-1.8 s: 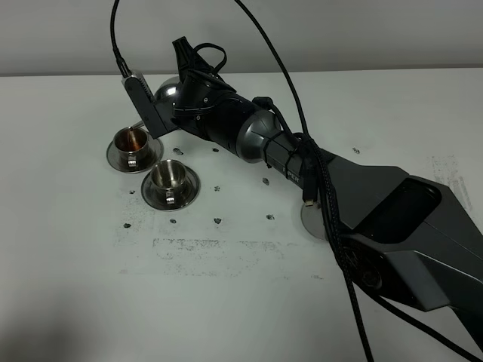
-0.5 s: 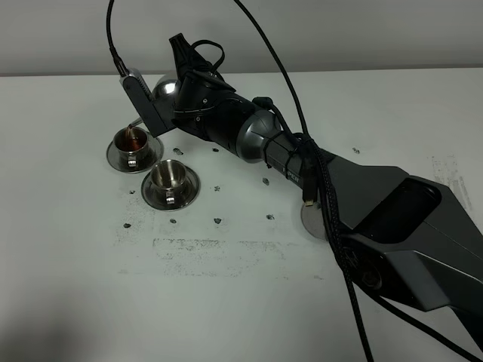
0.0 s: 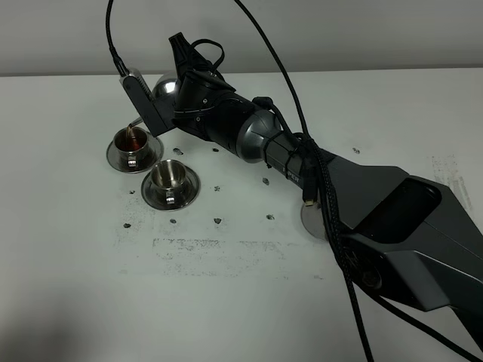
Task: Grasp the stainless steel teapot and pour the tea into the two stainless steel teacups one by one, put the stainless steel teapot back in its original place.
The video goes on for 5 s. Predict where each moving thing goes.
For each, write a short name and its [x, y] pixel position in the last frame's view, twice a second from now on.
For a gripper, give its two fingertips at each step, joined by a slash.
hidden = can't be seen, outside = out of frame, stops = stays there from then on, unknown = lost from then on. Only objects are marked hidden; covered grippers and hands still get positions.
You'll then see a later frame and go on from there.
stainless steel teapot: [177, 102] [177, 102] [177, 102] [177, 101] [177, 101] [177, 100] [177, 100] [177, 100] [177, 102] [175, 102] [167, 88]

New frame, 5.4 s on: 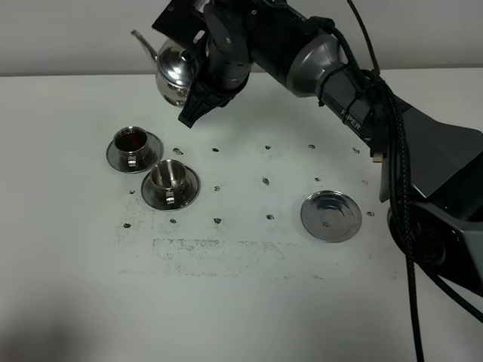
stainless steel teapot: [182, 72] [181, 112] [180, 124] [178, 122] [179, 123] [185, 120] [197, 100] [207, 94] [238, 127] [256, 151] [242, 158]
black robot gripper: [208, 90]/[214, 82] [205, 135]/[213, 129] [202, 147]/[211, 140] [201, 145]/[209, 138] [201, 146]/[210, 140] [208, 143]/[216, 136] [221, 125]/[230, 118] [234, 119]/[242, 112] [269, 148]/[276, 141] [290, 165]/[295, 156] [277, 166]/[281, 157]

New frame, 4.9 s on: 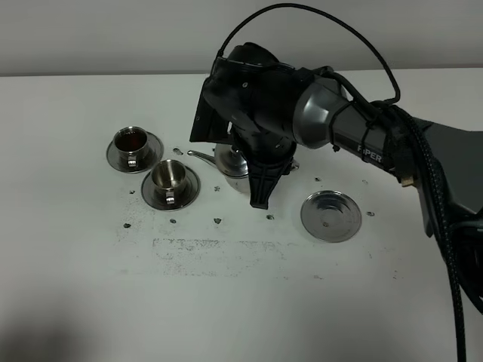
stainless steel teapot: [243, 161] [238, 152] [225, 155] [221, 154] [226, 146] [223, 148] [219, 151] stops
black robot gripper: [278, 168]/[282, 159] [273, 160]/[276, 151] [261, 161]/[263, 152] [255, 158]/[257, 149] [260, 147]/[261, 138] [257, 149]/[258, 140] [253, 151]/[254, 142] [252, 150]/[253, 141] [251, 148]/[252, 139] [250, 146]/[250, 137] [249, 144]/[249, 135]

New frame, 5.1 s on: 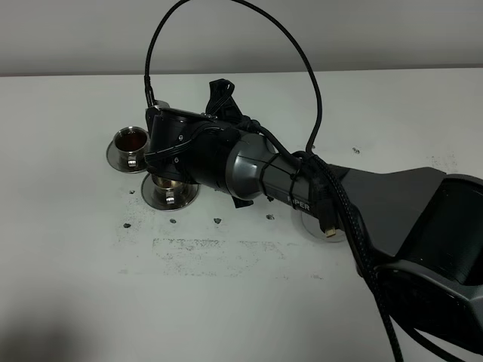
stainless steel teapot: [216, 150] [216, 149] [215, 149] [214, 147] [214, 146] [214, 145] [213, 144] [213, 142] stops
black robot gripper: [248, 144]/[248, 135] [248, 143]/[248, 134] [248, 143]/[248, 134] [247, 141]/[247, 132] [246, 139]/[246, 130] [246, 137]/[245, 128] [246, 135]/[245, 126] [246, 133]/[245, 124] [246, 130]/[245, 121] stops

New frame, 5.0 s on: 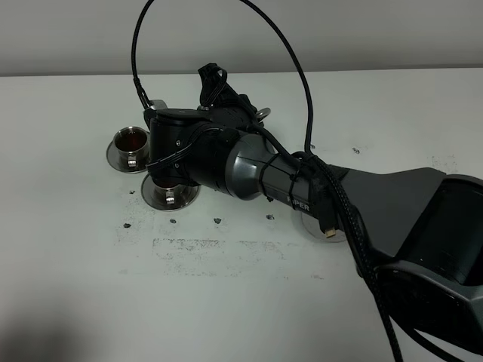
stainless steel teapot: [212, 139] [212, 141] [212, 141] [208, 145] [196, 106] [224, 146] [221, 171] [225, 179] [234, 172] [267, 181] [300, 190]
black robot gripper: [246, 129]/[245, 120] [246, 131]/[245, 122] [246, 132]/[245, 123] [242, 141]/[243, 132] [235, 115]/[237, 105] [252, 169]/[259, 162] [246, 197]/[254, 190] [250, 206]/[258, 199] [258, 200]/[267, 193] [288, 209]/[297, 203] [318, 219]/[328, 214]

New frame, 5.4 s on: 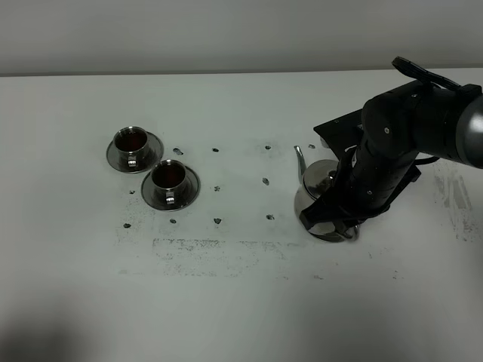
stainless steel teapot: [326, 198] [332, 195] [336, 194] [337, 197] [336, 198] [335, 200] stops
black robot gripper: [342, 226]/[352, 222] [347, 225]/[358, 221] [351, 225]/[361, 220] [352, 228]/[362, 223] [351, 228]/[361, 224] [348, 229]/[359, 225] [345, 231]/[360, 225] [374, 224]/[392, 218] [405, 217]/[427, 210] [433, 210]/[458, 204] outside

